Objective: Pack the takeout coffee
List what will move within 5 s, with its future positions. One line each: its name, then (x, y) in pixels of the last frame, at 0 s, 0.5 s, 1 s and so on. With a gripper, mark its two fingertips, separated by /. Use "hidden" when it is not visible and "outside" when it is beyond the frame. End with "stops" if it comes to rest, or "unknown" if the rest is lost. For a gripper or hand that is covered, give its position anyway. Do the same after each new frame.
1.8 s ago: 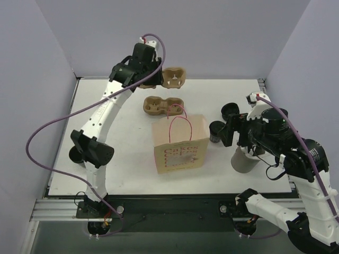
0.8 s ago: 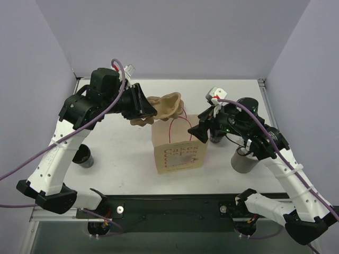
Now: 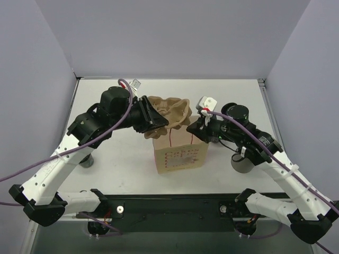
paper bag with pink handles: (180, 144) (180, 146) (180, 148) (181, 148) (181, 149) (181, 150) (181, 151) (181, 151) (179, 152) (180, 153) (182, 155)
brown pulp cup carrier: (167, 116) (172, 116) (179, 125) (182, 129) (184, 134) (184, 139) (183, 139) (185, 139) (186, 143) (187, 154) (188, 162)
left gripper: (169, 123)/(164, 128) (174, 121)/(169, 126) (176, 126)/(170, 131) (178, 132)/(173, 136) (177, 139)/(173, 144) (175, 142)/(171, 147) (173, 145)/(169, 149) (173, 146)/(168, 150) (173, 145)/(168, 149) (178, 142)/(174, 146) (180, 141)/(176, 146)
right gripper: (186, 129)/(192, 133) (188, 133)/(191, 135) (188, 137)/(190, 140) (189, 142)/(191, 144) (193, 149)/(194, 151) (193, 154)/(194, 157) (194, 152)/(195, 155) stops

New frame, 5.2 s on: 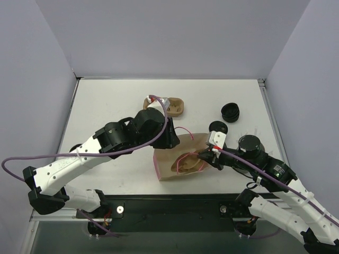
paper bag with pink handles: (183, 157) (185, 159) (187, 162) (188, 163) (179, 144) (177, 141) (178, 140) (181, 140) (182, 141) stops
brown pulp cup carrier: (189, 163) (189, 163) (189, 163) (189, 162) (185, 146) (184, 142) (184, 140) stops
left gripper: (180, 142)/(174, 147) (175, 152)/(170, 156) (170, 162)/(166, 165) (164, 163)/(161, 166) (156, 133)/(153, 137) (154, 131)/(152, 134) (154, 134)/(152, 137) (156, 138)/(154, 140) (158, 140)/(156, 142) (158, 142)/(157, 144) (159, 142)/(157, 145)
right gripper: (197, 155)/(198, 157) (197, 155)/(198, 157) (197, 155)/(198, 158) (197, 156)/(198, 159) (193, 153)/(194, 156) (193, 155)/(192, 163) (197, 149)/(199, 160) (202, 137)/(208, 147) (194, 141)/(198, 148) (187, 139)/(190, 146) (182, 140)/(186, 146)

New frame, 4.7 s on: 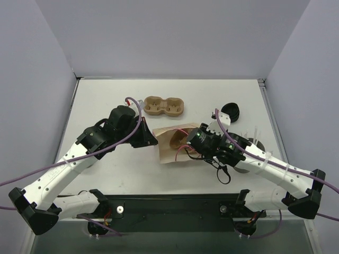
paper bag with pink handles: (181, 143) (181, 143) (181, 144) (181, 145) (179, 145) (178, 143) (176, 142) (174, 139) (172, 137) (170, 133) (168, 129)
brown pulp cup carrier: (187, 140) (187, 141) (187, 141) (188, 142) (189, 143) (181, 140) (177, 139) (174, 138) (171, 137) stops
left gripper: (158, 142)/(157, 144) (159, 142)/(158, 145) (159, 142)/(157, 146) (159, 143)/(157, 146) (158, 144)/(157, 147) (157, 142)/(155, 146) (156, 141)/(154, 144) (154, 139)/(153, 142) (153, 137)/(151, 139) (152, 131)/(151, 134) (151, 124)/(149, 127)
right gripper: (185, 139)/(188, 146) (181, 140)/(184, 147) (179, 141)/(182, 147) (183, 141)/(186, 148) (187, 142)/(190, 149) (184, 136)/(184, 147) (180, 138)/(183, 148) (181, 131)/(183, 141) (183, 124)/(183, 134) (189, 117)/(188, 127) (195, 103)/(194, 113)

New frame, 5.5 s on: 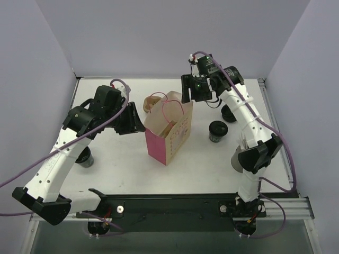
paper bag with pink handles: (168, 129) (167, 129) (166, 132) (167, 133) (168, 133) (168, 132) (167, 131) (169, 134) (168, 146) (166, 148) (165, 151)
brown pulp cup carrier: (169, 136) (169, 136) hidden (170, 142) (170, 142) (170, 142) hidden (172, 139) (172, 143) (169, 144) (168, 146)
left gripper: (146, 129)/(144, 131) (144, 130)/(142, 133) (140, 125)/(138, 127) (141, 125)/(139, 128) (142, 124)/(140, 127) (144, 127)/(142, 130) (145, 129)/(143, 132) (145, 133)/(143, 136) (143, 136)/(142, 138) (140, 138)/(139, 141) (139, 141)/(137, 144)
right gripper: (183, 94)/(183, 103) (185, 104)/(186, 108) (183, 106)/(186, 113) (184, 107)/(187, 115) (185, 106)/(188, 115) (188, 107)/(192, 115) (204, 111)/(211, 118) (217, 113)/(229, 120) (212, 116)/(230, 120) (210, 121)/(229, 124) (209, 124)/(228, 127)

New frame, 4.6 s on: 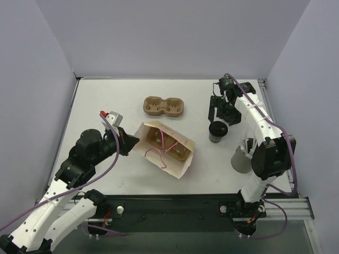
paper bag with pink handles: (166, 149) (164, 151) (165, 151) (166, 151) (166, 150) (165, 148) (165, 148) (164, 147) (164, 146) (168, 143) (171, 140)
black lidded coffee cup: (217, 131) (217, 131) (217, 131) (218, 131) (219, 131) (221, 131) (222, 131) (222, 131) (220, 130) (211, 135) (201, 139)
left gripper: (140, 139)/(138, 141) (138, 142)/(137, 144) (138, 143)/(137, 145) (140, 141)/(138, 143) (140, 140)/(139, 142) (140, 140)/(138, 143) (140, 140)/(138, 143) (139, 140)/(137, 143) (140, 137)/(138, 140) (144, 136)/(142, 139) (147, 134)/(146, 137)
right gripper: (209, 122)/(229, 125) (209, 125)/(228, 128) (209, 126)/(227, 129) (209, 125)/(227, 128) (210, 125)/(228, 128) (212, 125)/(231, 128) (213, 126)/(232, 129) (213, 126)/(232, 129) (213, 125)/(230, 129) (210, 127)/(219, 138) (208, 130)/(208, 146)

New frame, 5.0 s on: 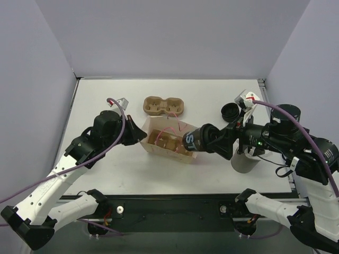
paper bag with pink handles: (171, 140) (174, 138) (173, 138) (173, 138) (174, 137) (177, 131) (176, 129) (176, 130) (176, 129) (176, 127) (175, 126)
brown pulp cup carrier: (171, 143) (173, 146) (173, 147) (173, 147) (174, 145) (176, 136) (175, 132) (176, 133) (176, 133) (176, 132) (175, 131)
black lidded coffee cup: (201, 139) (197, 135) (198, 134) (198, 133) (200, 130) (200, 126) hidden hidden hidden hidden hidden
left gripper: (147, 134)/(146, 137) (151, 134)/(149, 138) (151, 126)/(149, 130) (150, 124)/(148, 128) (151, 123)/(149, 126) (156, 121)/(154, 124) (157, 122)/(155, 124) (158, 126)/(156, 128) (157, 126)/(156, 128) (157, 123)/(156, 126) (158, 121)/(156, 124)
right gripper: (208, 130)/(208, 147) (202, 127)/(204, 144) (203, 126)/(204, 143) (202, 125)/(204, 142) (205, 123)/(206, 139) (201, 118)/(201, 135) (196, 128)/(192, 144) (191, 126)/(186, 143) (192, 121)/(187, 136) (191, 120)/(185, 135) (188, 121)/(183, 137)

